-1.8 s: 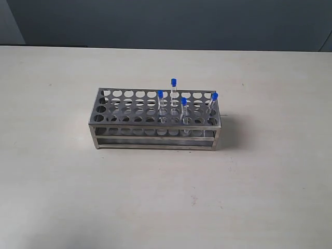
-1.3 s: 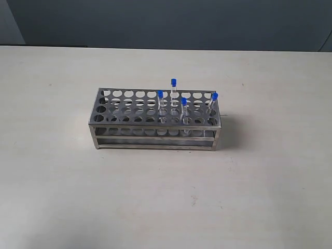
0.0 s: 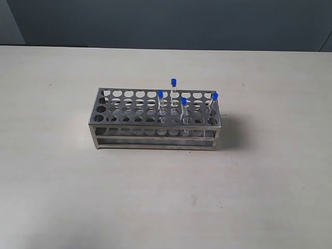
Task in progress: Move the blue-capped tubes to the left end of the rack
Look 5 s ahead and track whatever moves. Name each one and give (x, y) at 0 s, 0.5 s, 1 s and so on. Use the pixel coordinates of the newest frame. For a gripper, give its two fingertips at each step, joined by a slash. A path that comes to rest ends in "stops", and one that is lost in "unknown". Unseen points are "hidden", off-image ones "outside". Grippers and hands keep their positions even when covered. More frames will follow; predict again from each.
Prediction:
blue-capped clear tube: (185, 116) (185, 116) (185, 116) (185, 116) (185, 116) (187, 116) (192, 89) (162, 75) (114, 74) (109, 78) (104, 81)
robot's right gripper: outside (304, 6)/(304, 6) (224, 38)/(224, 38) (186, 80)/(193, 76) (170, 103)/(186, 94) (182, 106)/(188, 102) (186, 78)/(192, 74) (154, 59)/(161, 56) (106, 62)/(112, 57) (101, 66)/(107, 61) (90, 65)/(95, 60)

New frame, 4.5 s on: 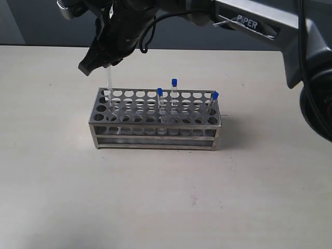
blue-capped clear tube: (109, 78) (104, 81) (103, 87) (106, 96) stops
robot's right gripper: (101, 66)/(107, 61) (90, 65)/(95, 60) (92, 72)/(97, 67) (96, 83)/(101, 78) (93, 83)/(98, 78) (93, 89)/(99, 84) (90, 86)/(103, 76) (125, 70)/(140, 60) (145, 103)/(159, 93) (151, 105)/(165, 96) (154, 102)/(160, 99)

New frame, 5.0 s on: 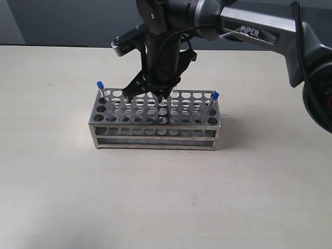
blue-capped clear tube: (162, 107) (160, 90) (135, 87) (105, 87) (107, 100) (107, 107) (106, 108) stops
robot's right gripper: (154, 102)/(160, 99) (152, 80)/(158, 76) (129, 68)/(135, 64) (100, 75)/(107, 71) (99, 85)/(105, 81) (99, 100)/(105, 96) (88, 108)/(105, 99) (93, 87)/(105, 80) (167, 72)/(179, 66) (165, 77)/(177, 73) (168, 89)/(175, 86)

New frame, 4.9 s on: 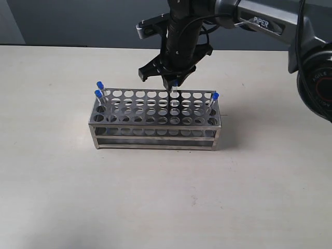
blue-capped clear tube: (174, 96) (176, 95) (179, 77) (139, 80) (108, 85) (100, 92) (99, 93) (99, 96) (100, 102) (101, 108) (104, 115)
robot's right gripper: (166, 90)/(176, 85) (170, 86)/(175, 84) (171, 62)/(177, 59) (133, 63)/(138, 59) (91, 64)/(97, 61) (86, 81)/(91, 77) (80, 78)/(85, 74) (81, 73)/(86, 70) (81, 84)/(85, 81) (83, 98)/(88, 95) (82, 112)/(96, 102)

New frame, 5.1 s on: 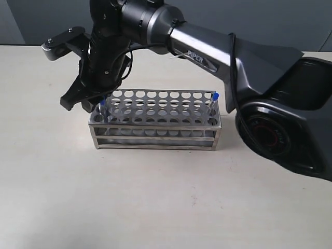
blue-capped clear tube: (211, 108) (211, 108) (211, 108) (211, 108) (211, 108) (210, 107) (211, 91) (166, 92) (121, 93) (99, 98) (101, 109)
robot's right gripper: (83, 112)/(96, 102) (104, 63)/(119, 53) (181, 73)/(196, 66) (201, 92)/(215, 85) (203, 102)/(212, 97) (204, 98)/(210, 95) (207, 78)/(214, 75) (187, 73)/(193, 69) (109, 68)/(115, 63) (87, 86)/(93, 82) (91, 102)/(97, 98)

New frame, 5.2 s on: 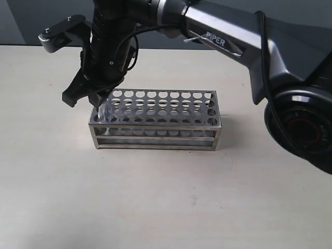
blue-capped clear tube: (101, 113) (100, 120) (100, 123) stops
robot's right gripper: (91, 105)/(97, 101) (81, 114)/(86, 109) (82, 119)/(87, 115) (80, 124)/(94, 113) (81, 88)/(96, 76) outside outside outside outside outside outside

